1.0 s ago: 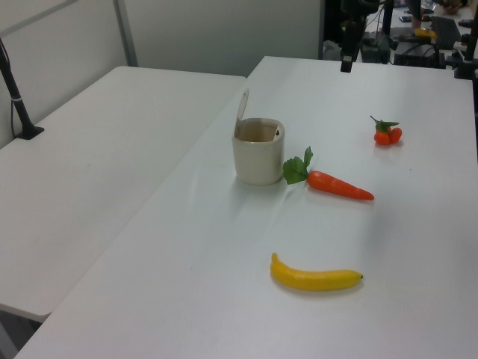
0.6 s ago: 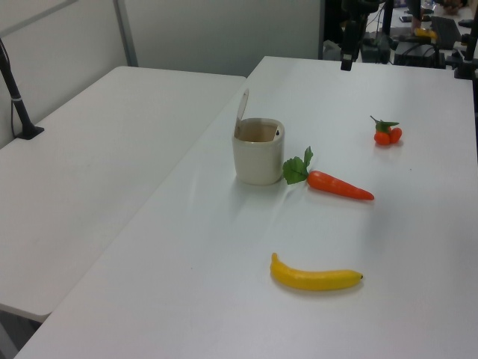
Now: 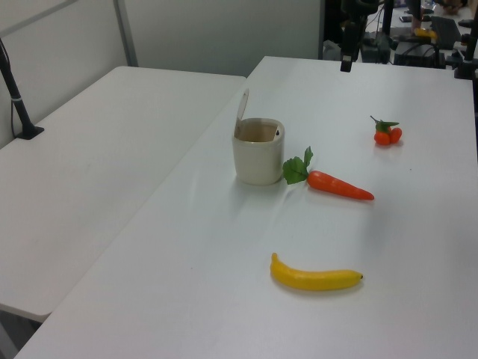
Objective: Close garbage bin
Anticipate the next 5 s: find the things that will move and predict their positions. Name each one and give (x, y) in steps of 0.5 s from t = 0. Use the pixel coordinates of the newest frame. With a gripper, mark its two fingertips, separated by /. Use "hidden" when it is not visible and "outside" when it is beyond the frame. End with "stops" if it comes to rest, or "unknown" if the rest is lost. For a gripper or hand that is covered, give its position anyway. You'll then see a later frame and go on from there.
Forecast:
gripper: (352, 60)/(345, 71) (351, 62)/(343, 74) (338, 67)/(332, 75) (327, 78)/(327, 78) (313, 77)/(313, 78) (274, 82)/(274, 82) (245, 82)/(245, 82) (231, 87)/(231, 87) (231, 90)/(231, 90) (240, 99)/(240, 100) (253, 107)/(253, 107)

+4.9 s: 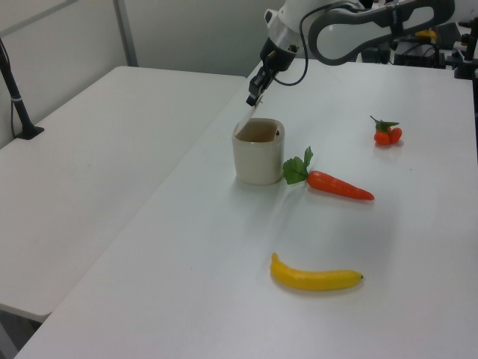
cream bin lid: (248, 115) (254, 122) (256, 126) stops
gripper: (250, 104)/(250, 104) (259, 113)/(259, 113) (265, 122)/(265, 122) (268, 131)/(267, 131) (268, 132)/(268, 133) (268, 132)/(267, 132) (276, 115)/(275, 115) (308, 78)/(308, 78) (357, 55)/(356, 55) (362, 52)/(361, 52) (350, 55)/(347, 57)

